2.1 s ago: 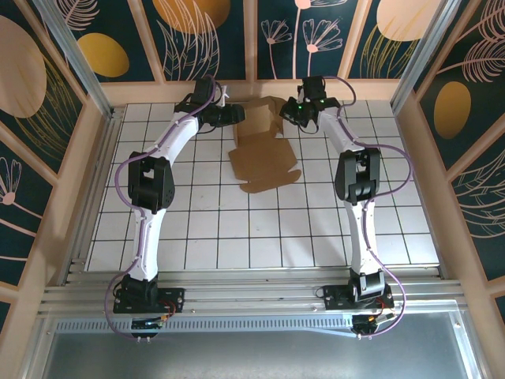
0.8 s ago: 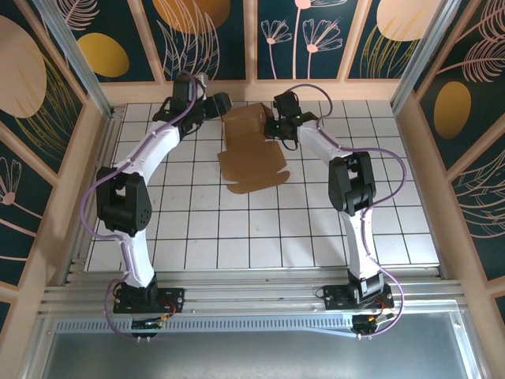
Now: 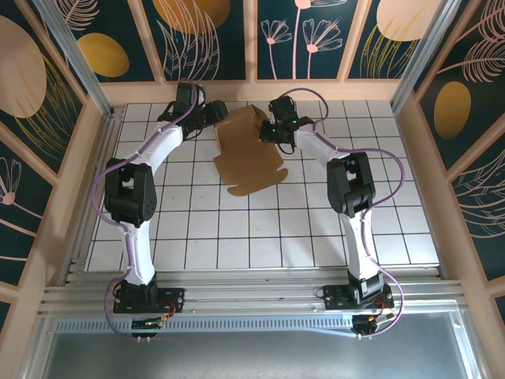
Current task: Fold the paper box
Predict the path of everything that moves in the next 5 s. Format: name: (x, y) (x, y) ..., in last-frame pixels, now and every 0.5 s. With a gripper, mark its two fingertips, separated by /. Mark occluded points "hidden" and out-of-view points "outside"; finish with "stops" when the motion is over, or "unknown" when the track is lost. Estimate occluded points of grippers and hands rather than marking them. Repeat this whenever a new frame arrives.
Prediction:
robot's left gripper: (210, 116)/(223, 110) (197, 123)/(211, 115) (211, 127)/(221, 119) stops
robot's right gripper: (263, 134)/(267, 135) (263, 134)/(267, 135) (258, 136)/(263, 136) (238, 141)/(242, 142) (250, 128)/(266, 126) (276, 135)/(290, 125) (258, 132)/(266, 119) (249, 132)/(255, 120) (249, 122)/(252, 117) (250, 118)/(251, 117) (245, 114)/(248, 113)

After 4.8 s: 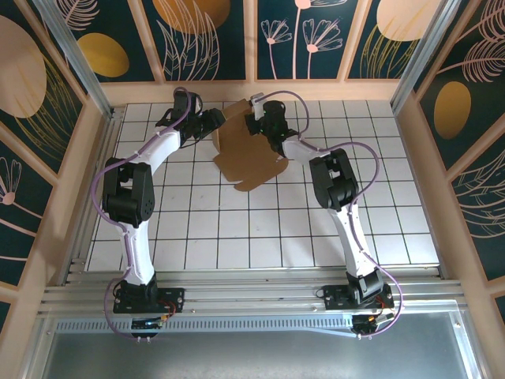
brown cardboard box: (247, 146) (245, 144) (268, 148) (291, 152) (292, 155) (286, 156) (286, 156) (286, 156) (278, 150) stops
robot's left gripper: (212, 127)/(222, 120) (213, 126)/(223, 119) (195, 107)/(211, 98) (179, 110)/(196, 103) (186, 120)/(202, 114) (205, 132)/(219, 129) (227, 149)/(238, 150) (239, 162)/(246, 161) (243, 168)/(249, 165) (244, 169)/(251, 167) (243, 169)/(249, 171)
robot's right gripper: (247, 116)/(249, 115) (245, 113)/(246, 113) (257, 126)/(257, 126) (279, 136)/(279, 136) (254, 173)/(243, 148) (254, 148)/(275, 143) (275, 188)/(291, 199) (276, 189)/(285, 197) (278, 186)/(282, 189) stops

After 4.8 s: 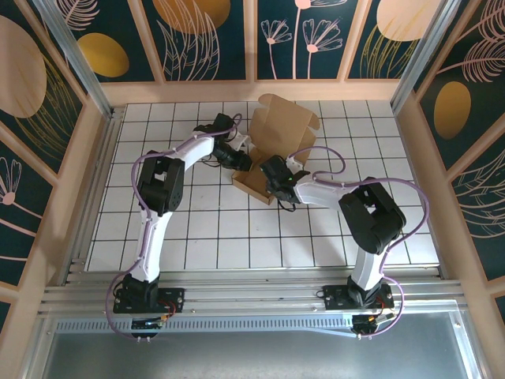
brown cardboard box: (276, 148) (275, 148) (274, 148) (270, 148) (268, 148) (269, 148) (261, 146) (241, 137) stops
robot's left gripper: (243, 168)/(249, 169) (243, 168)/(246, 169) (242, 166)/(243, 167) (242, 165)/(243, 166) (242, 155)/(248, 158) (240, 165)/(244, 167) (235, 150)/(248, 154) (189, 125)/(203, 124) (197, 119)/(208, 118) (200, 114)/(210, 114) (181, 103)/(185, 102)
robot's right gripper: (276, 185)/(281, 187) (275, 185)/(279, 187) (274, 185)/(279, 187) (273, 184)/(278, 186) (271, 185)/(276, 187) (271, 185)/(277, 187) (269, 182)/(274, 183) (250, 166)/(265, 163) (291, 104)/(311, 105) (272, 117)/(285, 116) (296, 114)/(300, 116)

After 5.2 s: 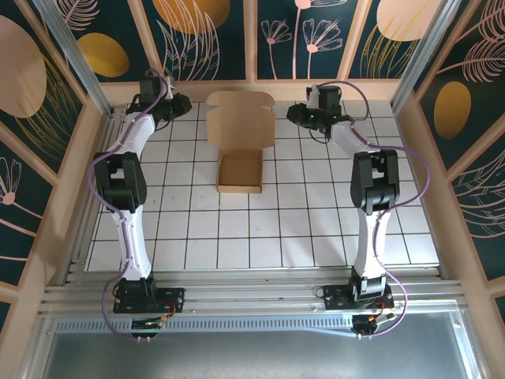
brown cardboard box: (241, 137) (234, 141) (235, 148) (236, 151) (237, 150) (239, 148) (239, 147) (238, 146) (242, 147) (245, 148) (245, 149)
robot's left gripper: (185, 106)/(188, 104) (203, 130)/(206, 128) (181, 117)/(187, 114) (174, 139)/(186, 143) (189, 131)/(200, 139) (205, 134)/(211, 138) (211, 139)/(213, 141) (214, 137)/(216, 138) (215, 135)/(217, 135) (219, 138)/(221, 138) (221, 137)/(223, 137)
robot's right gripper: (287, 114)/(291, 115) (269, 123)/(272, 124) (278, 130)/(288, 131) (278, 144)/(291, 134) (262, 137)/(269, 128) (267, 134)/(270, 130) (264, 132)/(264, 132) (264, 140)/(265, 140) (265, 135)/(265, 135) (266, 136)/(266, 136) (265, 139)/(266, 139)

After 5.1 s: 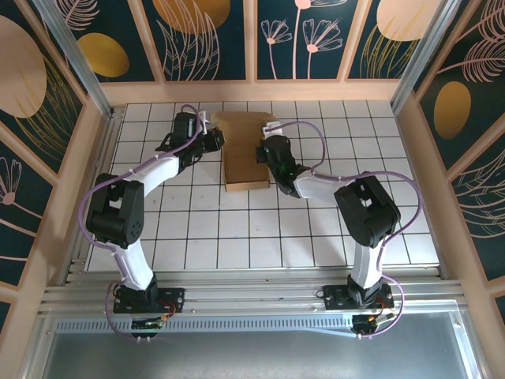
brown cardboard box: (245, 149) (246, 156) (246, 160) (247, 166) (246, 170) (244, 171) (244, 171) (245, 173) stops
robot's left gripper: (221, 137)/(223, 137) (221, 144)/(223, 144) (222, 150)/(223, 149) (226, 173)/(228, 173) (225, 182)/(231, 180) (215, 187)/(225, 184) (195, 153)/(206, 148) (196, 152)/(207, 147) (212, 169)/(222, 164) (211, 175)/(225, 166) (221, 176)/(233, 167)
robot's right gripper: (265, 140)/(266, 140) (265, 143)/(265, 143) (265, 150)/(265, 150) (268, 168)/(268, 168) (264, 179)/(274, 177) (267, 175)/(284, 171) (243, 125)/(253, 123) (248, 179)/(255, 178) (245, 162)/(254, 160) (253, 161)/(270, 157) (252, 166)/(264, 166)

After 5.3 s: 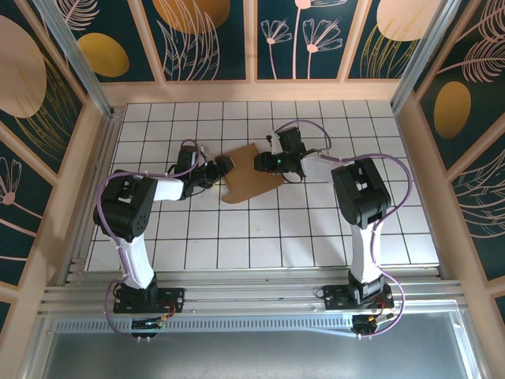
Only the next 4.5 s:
brown cardboard box: (249, 174) (254, 172) (257, 166) (257, 164) (258, 157) (258, 151) (256, 147) (253, 146) (260, 144) (265, 151)
robot's left gripper: (221, 175)/(233, 165) (223, 177)/(234, 167) (233, 172)/(242, 160) (244, 168)/(250, 160) (244, 167)/(248, 158) (245, 153)/(247, 144) (243, 154)/(245, 144) (242, 153)/(244, 141) (227, 136)/(241, 121) (176, 114)/(200, 106)
robot's right gripper: (256, 165)/(265, 166) (263, 163)/(270, 164) (273, 159)/(277, 162) (272, 158)/(279, 162) (281, 146)/(303, 137) (272, 185)/(283, 160) (266, 168)/(271, 149) (266, 159)/(268, 150) (271, 157)/(276, 148) (281, 168)/(286, 156)

